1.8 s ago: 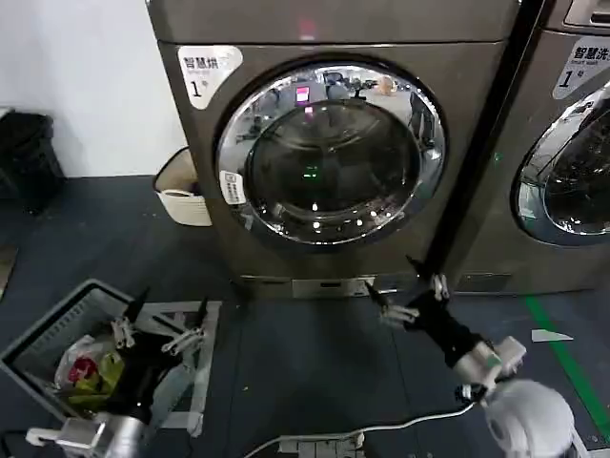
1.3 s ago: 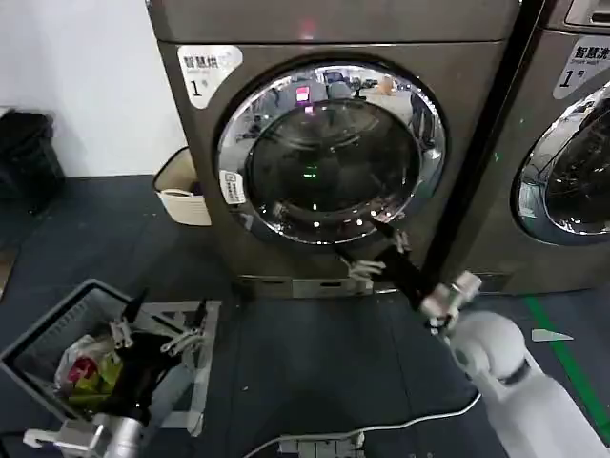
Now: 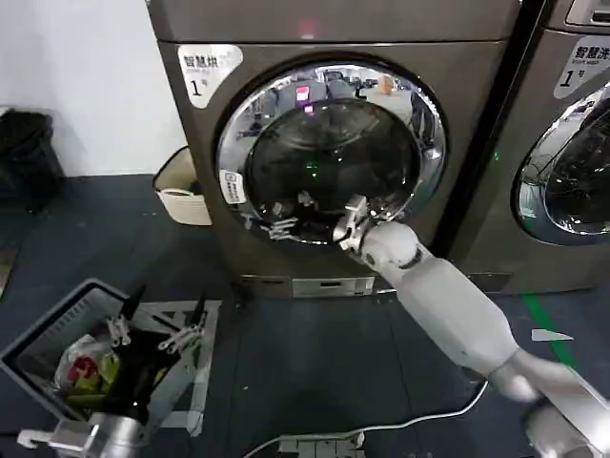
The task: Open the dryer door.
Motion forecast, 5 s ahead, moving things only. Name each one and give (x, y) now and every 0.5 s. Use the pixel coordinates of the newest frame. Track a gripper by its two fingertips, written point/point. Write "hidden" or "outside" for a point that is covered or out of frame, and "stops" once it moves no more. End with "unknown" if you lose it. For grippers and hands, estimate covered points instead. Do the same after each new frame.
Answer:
round chrome and glass dryer door: (331, 153) (329, 154) (327, 155) (327, 160) (330, 168) (335, 181) (344, 198) (368, 220) (410, 239) (445, 251) (474, 255)
left gripper: (144, 284)/(203, 294) (141, 281)/(199, 288) (138, 277)/(196, 281) (133, 256)/(187, 263) (126, 230)/(175, 240) (126, 216)/(170, 227) (157, 208)/(199, 226) (217, 213)/(253, 244) (273, 228)/(307, 277) (341, 247)/(372, 304) (402, 255)/(423, 316)
right gripper: (253, 223)/(283, 194) (236, 224)/(264, 193) (218, 224)/(246, 192) (212, 235)/(239, 199) (222, 260)/(245, 215) (245, 293)/(258, 241) (283, 328)/(284, 269) (345, 375)/(332, 303) (410, 425)/(389, 329) (474, 385)/(459, 320) (545, 314)/(551, 272)

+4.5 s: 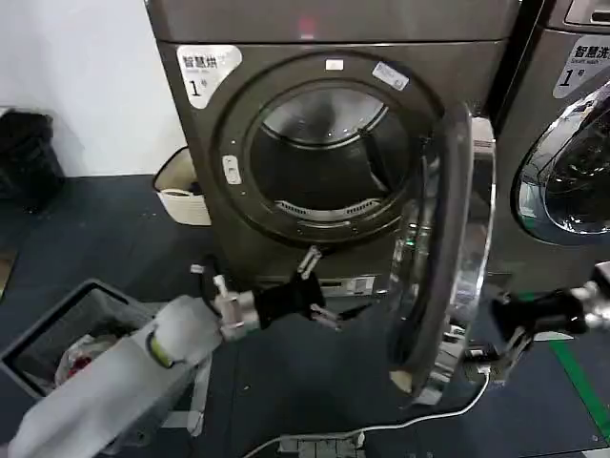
round chrome and glass dryer door: (445, 251) (474, 255) (510, 255) (526, 247) (537, 236) (548, 226) (548, 210) (545, 193) (548, 198) stops
left gripper: (341, 247)/(372, 304) (402, 255)/(423, 316) (447, 248)/(471, 311) (465, 236)/(487, 296) (476, 223)/(496, 277) (487, 210)/(504, 259) (476, 202)/(494, 247) (460, 197)/(479, 236) (474, 200)/(494, 246) (486, 210)/(515, 264) (329, 245)/(354, 289)
right gripper: (474, 385)/(459, 320) (545, 314)/(551, 272) outside outside outside outside outside outside outside outside outside

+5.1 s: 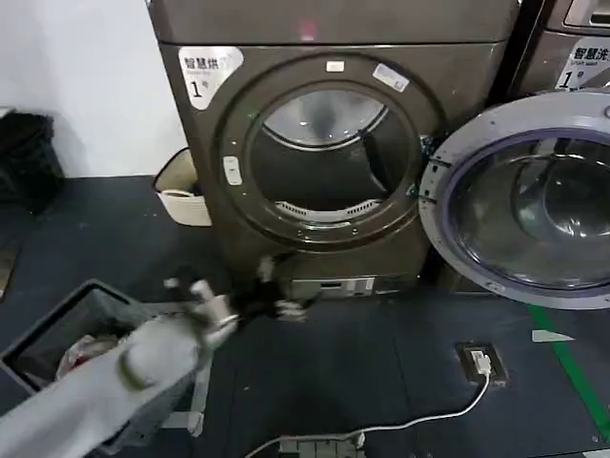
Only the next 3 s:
left gripper: (297, 252)/(322, 294) (194, 283)/(225, 311) (152, 318)/(178, 330) (120, 345)/(145, 351) (109, 354)/(136, 363) (116, 352)/(136, 359) (131, 351)/(139, 355)

